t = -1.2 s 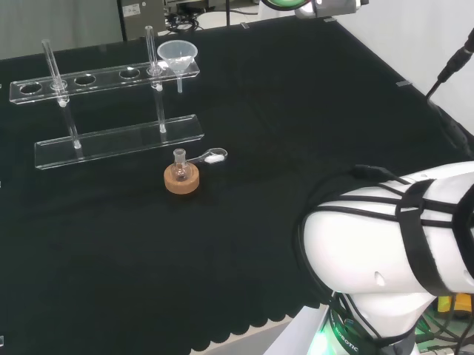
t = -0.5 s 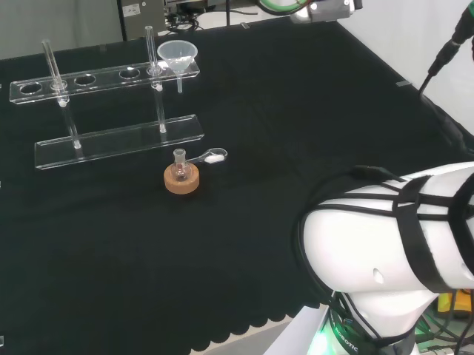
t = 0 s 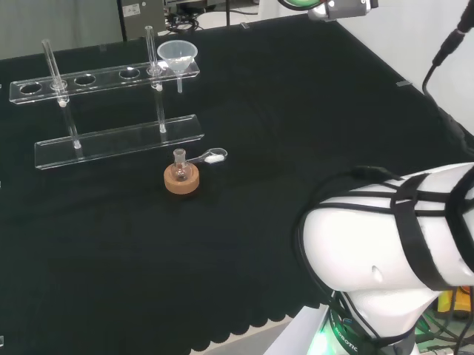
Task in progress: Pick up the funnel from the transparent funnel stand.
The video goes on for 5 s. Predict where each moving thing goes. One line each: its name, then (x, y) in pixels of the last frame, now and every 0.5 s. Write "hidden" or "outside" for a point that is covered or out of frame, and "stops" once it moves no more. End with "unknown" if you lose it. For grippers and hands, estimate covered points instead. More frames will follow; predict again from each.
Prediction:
robot's hand: outside outside outside outside (204, 11) (188, 32) (178, 42) (172, 47) (171, 47) (171, 49) (171, 52)

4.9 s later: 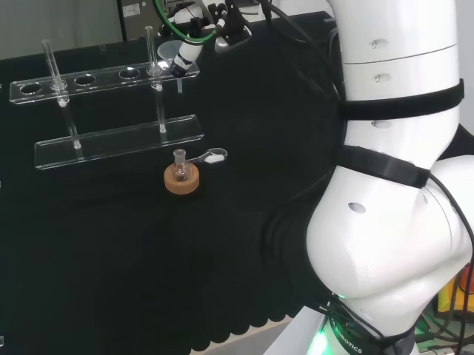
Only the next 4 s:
translucent plastic funnel: (178, 58) (178, 58) (178, 58) (178, 58) (178, 59) (176, 48) (175, 33) (180, 16) (192, 18)
robot's hand: (171, 52) (171, 55) (171, 55) (173, 58) (181, 58) (184, 54) (184, 34) (190, 16) (204, 20)

